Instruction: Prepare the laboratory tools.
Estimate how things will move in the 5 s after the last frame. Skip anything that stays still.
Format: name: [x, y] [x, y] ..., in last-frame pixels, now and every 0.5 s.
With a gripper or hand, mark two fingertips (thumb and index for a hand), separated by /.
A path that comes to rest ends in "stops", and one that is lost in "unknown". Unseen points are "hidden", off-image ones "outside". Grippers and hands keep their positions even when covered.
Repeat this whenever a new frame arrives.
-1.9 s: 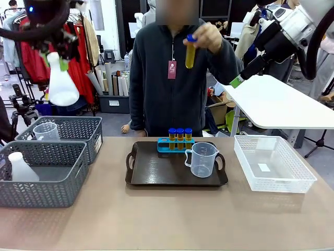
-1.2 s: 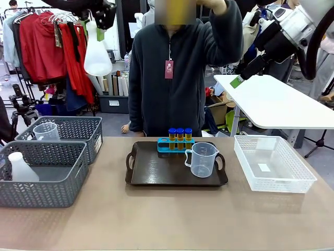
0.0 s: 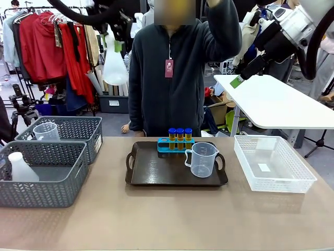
white conical flask: [115, 61] [130, 75] [131, 75] [127, 71] [126, 71] [134, 81] [144, 93] [150, 106] [157, 118] [161, 126] [167, 133]
blue-capped test tube of yellow liquid: [177, 7] [175, 36] [165, 81] [163, 117] [164, 135] [164, 139] stops
hand on the right: outside [174, 24]/[178, 20] [163, 74]/[165, 69] [161, 111]/[164, 109] [162, 128]/[165, 128] [181, 121]/[184, 122] [201, 112]/[204, 116] [205, 122]/[207, 126] [209, 132]/[211, 137] [212, 138]/[214, 143] outside
hand on the left: [144, 141]/[140, 147] [143, 141]/[140, 147] [142, 140]/[139, 146] [141, 140]/[138, 146] [141, 140]/[138, 146] [142, 140]/[139, 147] [143, 141]/[140, 147] [146, 140]/[143, 146] [148, 139]/[145, 146] [151, 139]/[148, 145] outside
robot's left gripper: [119, 52]/[110, 48] [135, 67]/[127, 64] [134, 64]/[126, 61] [129, 60]/[120, 57] [129, 61]/[120, 58] [135, 68]/[127, 65] [151, 86]/[144, 82] [160, 105]/[154, 101] [166, 119]/[161, 115] [165, 118]/[160, 115] [172, 125]/[166, 121]

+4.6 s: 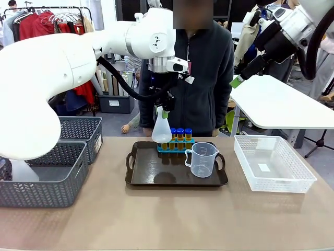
white conical flask: [162, 126] [168, 134] [165, 148] [164, 157] stops
robot's left gripper: [166, 119]/[161, 115] [172, 128]/[167, 124] [170, 141]/[165, 137] [168, 150]/[163, 146] [169, 151]/[163, 145] [172, 147]/[160, 137] [172, 145]/[159, 134] [173, 146]/[160, 135] [174, 146]/[161, 135] [177, 138]/[165, 128] [172, 118]/[162, 109]

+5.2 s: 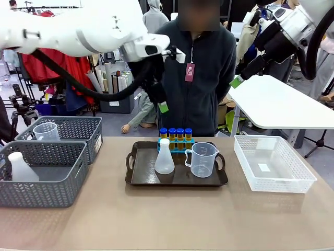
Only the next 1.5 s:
robot's left gripper: [164, 110]/[154, 100] [148, 90]/[140, 80] [143, 83]/[134, 73] [143, 82]/[134, 72]

